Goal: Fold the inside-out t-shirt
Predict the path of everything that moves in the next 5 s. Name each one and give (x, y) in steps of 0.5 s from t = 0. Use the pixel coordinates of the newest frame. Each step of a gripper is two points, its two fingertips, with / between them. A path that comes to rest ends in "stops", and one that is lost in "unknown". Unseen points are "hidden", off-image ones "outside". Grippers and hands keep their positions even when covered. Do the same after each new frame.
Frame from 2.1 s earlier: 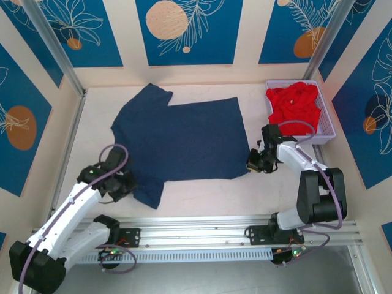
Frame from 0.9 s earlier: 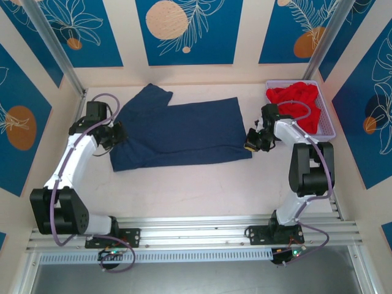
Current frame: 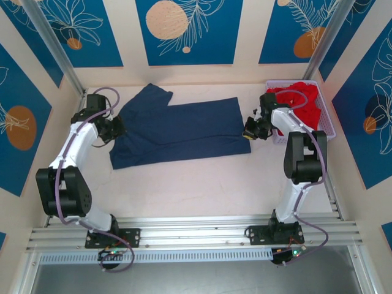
robot's left gripper: (122, 132)/(122, 132) (123, 126)/(123, 126) (121, 123)/(129, 118) (133, 148)/(141, 142) (135, 149)/(143, 145) (117, 150)/(125, 143) (120, 157)/(125, 152) stops
robot's right gripper: (245, 136)/(246, 136) (244, 133)/(244, 133) (239, 124)/(247, 127) (230, 127)/(239, 130) (226, 129)/(234, 131) (163, 139)/(169, 134) (138, 151)/(141, 143) (136, 152)/(138, 146) (140, 142)/(141, 141) (163, 122)/(164, 122) (174, 123)/(181, 122)

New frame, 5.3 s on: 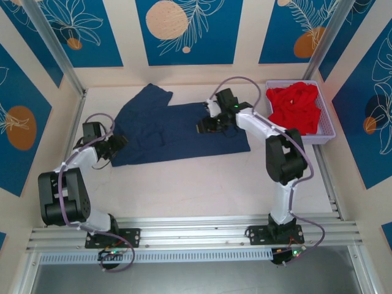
robot's left gripper: (118, 149)/(125, 143) (127, 128)/(136, 124) (131, 123)/(139, 121) (134, 123)/(137, 122) (128, 122)/(132, 121) (124, 123)/(130, 122) (136, 124)/(143, 122) (133, 125)/(140, 122) (129, 123)/(136, 120) (126, 124)/(134, 119) (128, 155)/(136, 149)
robot's right gripper: (199, 130)/(206, 129) (220, 143)/(227, 144) (220, 143)/(227, 143) (219, 143)/(227, 143) (220, 143)/(227, 143) (225, 144)/(232, 145) (228, 146)/(234, 147) (233, 147)/(237, 148) (234, 147)/(238, 148) (228, 137)/(235, 139) (238, 145)/(244, 147)

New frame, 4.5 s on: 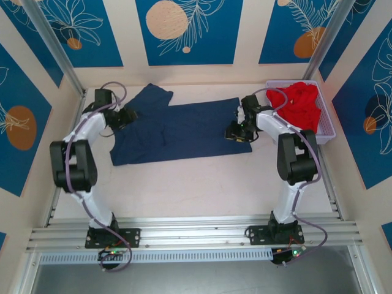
navy blue t-shirt: (176, 128) (176, 128) (185, 145) (185, 151) stops
robot's left gripper: (127, 124)/(134, 119) (128, 154)/(136, 149) (133, 172)/(140, 167) (129, 157)/(138, 150) (137, 112)/(148, 108) (146, 101)/(158, 98) (152, 103)/(163, 100) (152, 107)/(158, 105) (154, 107)/(156, 106) (156, 105)/(156, 105) (152, 102)/(152, 102)
robot's right gripper: (228, 137)/(235, 139) (238, 145)/(244, 146) (248, 169)/(255, 170) (245, 149)/(256, 152) (245, 118)/(256, 121) (249, 121)/(258, 124) (246, 121)/(255, 124) (244, 121)/(252, 124) (246, 121)/(249, 122) (247, 119)/(247, 119) (248, 116)/(249, 116)

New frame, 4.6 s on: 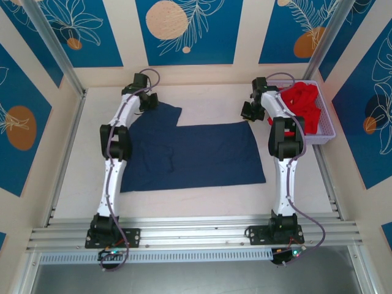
navy blue t-shirt: (184, 153) (185, 154) (185, 156) (186, 160) (187, 162) (188, 164) stops
robot's left gripper: (155, 106)/(155, 106) (151, 100)/(151, 100) (146, 115)/(146, 115) (139, 116)/(139, 116) (132, 128)/(132, 128) (132, 143)/(132, 143) (137, 167)/(145, 164) (143, 156)/(156, 152) (164, 166)/(174, 165) (143, 156)/(156, 152) (114, 152)/(129, 142)
robot's right gripper: (246, 119)/(247, 119) (249, 116)/(249, 116) (252, 125)/(252, 125) (256, 134)/(257, 134) (256, 139)/(257, 139) (256, 146)/(258, 146) (235, 136)/(246, 137) (219, 139)/(230, 139) (219, 140)/(230, 139) (193, 146)/(203, 143) (158, 146)/(169, 141)

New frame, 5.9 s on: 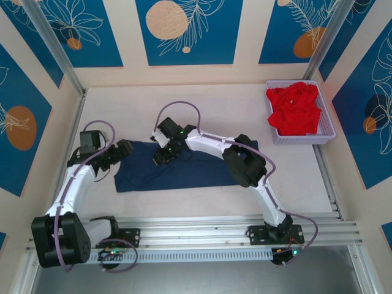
robot's left gripper: (114, 160)/(128, 149) (116, 162)/(130, 151) (120, 166)/(135, 155) (143, 170)/(158, 166) (158, 170)/(172, 171) (166, 180)/(178, 181) (157, 160)/(171, 159) (153, 175)/(168, 174) (155, 182)/(169, 180) (151, 175)/(165, 172) (146, 169)/(162, 166)
robot's right gripper: (157, 162)/(161, 160) (161, 169)/(162, 168) (173, 185)/(177, 181) (167, 165)/(173, 162) (191, 160)/(197, 158) (200, 157)/(207, 156) (203, 155)/(209, 154) (205, 157)/(212, 156) (206, 158)/(212, 156) (211, 155)/(219, 155) (233, 146)/(244, 149)

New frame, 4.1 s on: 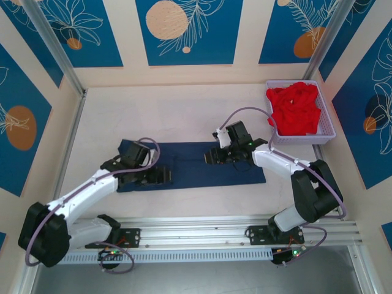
robot's left gripper: (154, 179)/(168, 177) (151, 178)/(165, 176) (147, 165)/(162, 162) (143, 171)/(159, 168) (137, 161)/(155, 158) (126, 161)/(142, 153) (122, 161)/(138, 153) (119, 160)/(137, 153) (131, 161)/(147, 159) (141, 162)/(146, 161) (142, 162)/(143, 162)
robot's right gripper: (206, 158)/(213, 157) (215, 153)/(225, 154) (234, 143)/(245, 146) (242, 136)/(252, 141) (228, 135)/(240, 136) (218, 150)/(231, 149) (232, 149)/(246, 152) (224, 149)/(237, 152) (222, 148)/(234, 151) (221, 148)/(233, 151) (234, 148)/(247, 152)

